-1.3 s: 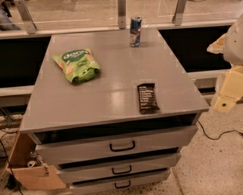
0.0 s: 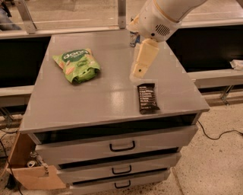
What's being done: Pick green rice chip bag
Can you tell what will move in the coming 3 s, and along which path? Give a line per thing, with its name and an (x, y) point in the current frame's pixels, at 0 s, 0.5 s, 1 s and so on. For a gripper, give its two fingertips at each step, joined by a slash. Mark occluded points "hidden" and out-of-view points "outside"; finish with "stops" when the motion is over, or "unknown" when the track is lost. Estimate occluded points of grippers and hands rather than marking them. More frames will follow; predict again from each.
green rice chip bag: (77, 66) (77, 66) (77, 66) (77, 66) (76, 66) (78, 60) (82, 50)
robot gripper: (134, 81)/(126, 28) (124, 81)/(120, 31) (102, 84)/(102, 41) (81, 86)/(84, 51) (73, 83)/(79, 54) (73, 75)/(78, 57) (76, 63)/(78, 53)

